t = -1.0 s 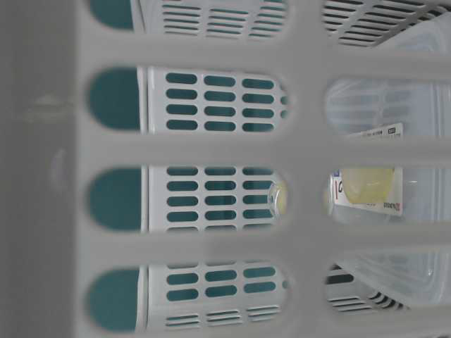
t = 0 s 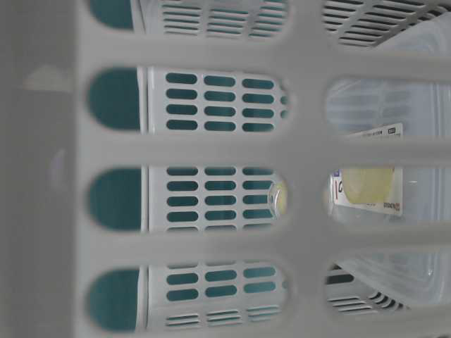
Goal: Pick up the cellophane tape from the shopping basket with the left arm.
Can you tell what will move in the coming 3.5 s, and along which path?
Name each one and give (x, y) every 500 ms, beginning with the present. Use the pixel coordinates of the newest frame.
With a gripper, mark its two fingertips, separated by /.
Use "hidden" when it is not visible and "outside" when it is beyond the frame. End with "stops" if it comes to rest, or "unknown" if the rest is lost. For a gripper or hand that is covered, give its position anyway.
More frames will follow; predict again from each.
yellowish cellophane tape roll: (367, 180) (367, 180) (367, 180) (367, 180) (372, 181) (164, 183) hidden hidden
black robot gripper: outside outside (290, 173)/(272, 158) (380, 176)/(358, 159) (402, 177)/(387, 166) (181, 177)/(174, 165) outside outside

